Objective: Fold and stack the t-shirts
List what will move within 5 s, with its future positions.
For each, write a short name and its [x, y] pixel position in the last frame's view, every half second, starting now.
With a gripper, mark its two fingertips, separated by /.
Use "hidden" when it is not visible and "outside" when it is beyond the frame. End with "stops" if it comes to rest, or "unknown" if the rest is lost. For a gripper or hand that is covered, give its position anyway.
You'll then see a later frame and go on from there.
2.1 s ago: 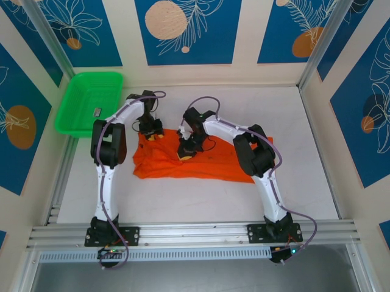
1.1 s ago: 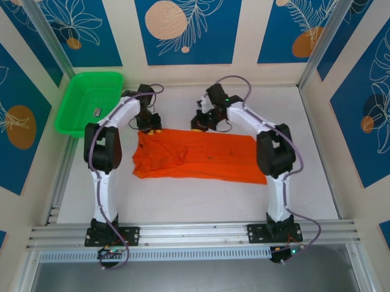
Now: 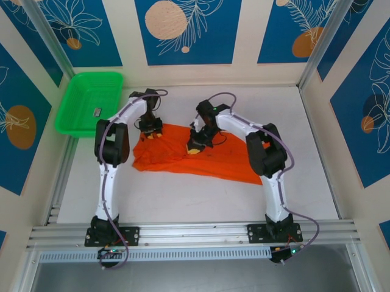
orange t-shirt: [203, 153] [208, 148] [216, 139] [216, 139] [216, 140] [212, 142] [205, 143] stops
robot's left gripper: [154, 138]/[159, 137] [162, 122]/[167, 120] [180, 103]/[186, 97] [162, 106]/[168, 102] [172, 117]/[175, 115] [184, 106]/[188, 103] [184, 100]/[191, 95] [165, 84]/[180, 73] [163, 172]/[174, 168] [173, 192]/[183, 189] [176, 196]/[182, 195]
robot's right gripper: [189, 152]/[190, 152] [237, 141]/[238, 142] [241, 156]/[244, 159] [228, 154]/[236, 158] [225, 171]/[232, 174] [201, 174]/[208, 177] [173, 169]/[181, 173] [185, 139]/[195, 144] [230, 181]/[237, 187] [230, 189]/[236, 193] [232, 191]/[233, 192]

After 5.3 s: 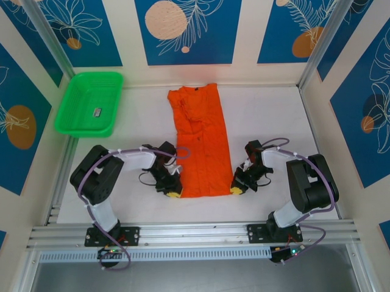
orange t-shirt: [202, 142] [199, 143] [196, 144] [195, 141] [195, 135] [195, 130] [195, 128] [187, 143] [182, 152] stops
robot's left gripper: [178, 197]/[180, 197] [173, 197]/[173, 197] [162, 201]/[162, 201] [171, 157]/[171, 157] [171, 134]/[171, 134] [160, 127]/[170, 123] [184, 145]/[188, 144] [174, 170]/[177, 169] [163, 182]/[168, 182] [159, 159]/[173, 160] [159, 157]/[175, 160]
robot's right gripper: [232, 191]/[233, 192] [229, 193]/[230, 193] [220, 199]/[220, 199] [223, 153]/[223, 154] [220, 134]/[220, 135] [224, 125]/[229, 133] [214, 147]/[215, 147] [211, 166]/[211, 166] [209, 177]/[210, 177] [198, 166]/[198, 166] [198, 156]/[198, 156]

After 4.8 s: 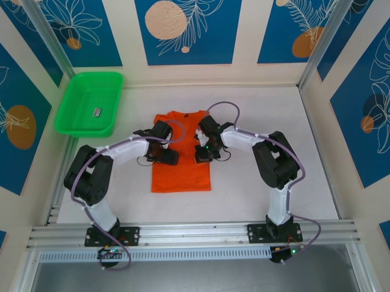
orange t-shirt: [182, 153] [182, 153] [182, 153] [182, 153] [180, 151] [177, 147] [177, 146] [177, 146] [177, 146] [182, 153] [188, 140]
robot's left gripper: [159, 159]/[174, 162] [163, 141]/[180, 144] [165, 152]/[170, 152] [167, 164]/[169, 164] [168, 150]/[172, 151] [154, 146]/[169, 145] [140, 179]/[152, 174] [142, 180]/[152, 174] [143, 178]/[143, 178] [154, 184]/[154, 184] [168, 142]/[168, 142]
robot's right gripper: [198, 162]/[198, 162] [200, 144]/[200, 144] [198, 143]/[199, 143] [194, 155]/[194, 155] [198, 151]/[199, 151] [205, 152]/[212, 154] [190, 176]/[200, 176] [188, 184]/[196, 185] [195, 182]/[195, 183] [208, 188]/[209, 188] [216, 144]/[217, 144]

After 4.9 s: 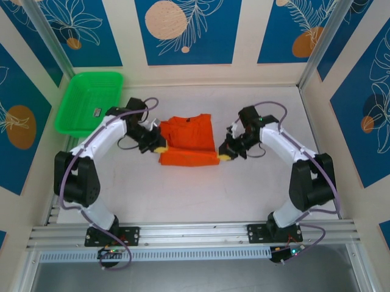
orange t-shirt: [188, 141] [188, 135] [185, 131] [185, 131] [182, 137] [174, 153] [171, 159] [176, 155] [177, 154] stops
robot's left gripper: [166, 150]/[166, 150] [167, 123]/[167, 123] [150, 122]/[161, 112] [170, 113]/[170, 113] [174, 154]/[174, 154] [162, 165]/[168, 164] [158, 143]/[159, 142] [154, 136]/[155, 135] [151, 130]/[158, 126] [167, 162]/[169, 161] [153, 179]/[157, 178]
robot's right gripper: [218, 157]/[218, 158] [209, 119]/[209, 119] [211, 110]/[217, 119] [203, 119]/[204, 120] [196, 149]/[197, 149] [197, 157]/[198, 158] [178, 137]/[180, 138] [192, 137]/[194, 139] [195, 134]/[204, 139] [192, 159]/[202, 162] [194, 159]/[203, 162]

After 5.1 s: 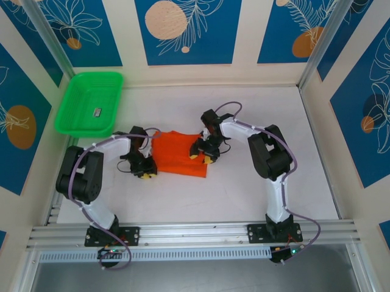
orange t-shirt: [179, 154] [180, 154] [182, 150] [230, 125] [265, 111] [277, 107] [281, 105] stops
robot's left gripper: [151, 177]/[155, 176] [147, 162]/[155, 159] [142, 158]/[151, 154] [133, 155]/[145, 151] [130, 152]/[143, 147] [131, 146]/[144, 142] [131, 145]/[145, 140] [129, 139]/[146, 133] [96, 143]/[119, 132] [88, 156]/[111, 149] [101, 147]/[122, 143]
robot's right gripper: [193, 158]/[204, 162] [203, 151]/[214, 156] [205, 144]/[206, 144] [259, 118]/[259, 118] [286, 106]/[286, 106] [298, 102]/[299, 102] [295, 97]/[304, 99] [289, 98]/[306, 105] [256, 105]/[275, 112] [259, 141]/[279, 145] [252, 138]/[271, 140]

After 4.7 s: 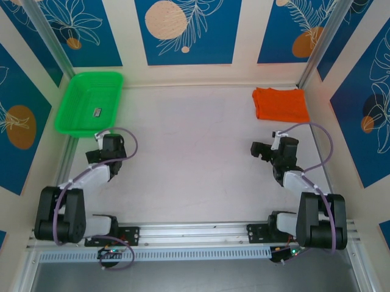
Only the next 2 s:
robot's left gripper: [93, 155]/[115, 149] [107, 141]/[128, 138] [117, 143]/[137, 144] stops
robot's right gripper: [256, 144]/[276, 147] [248, 136]/[267, 137] [247, 138]/[266, 137] [247, 133]/[267, 132] [247, 133]/[267, 133]

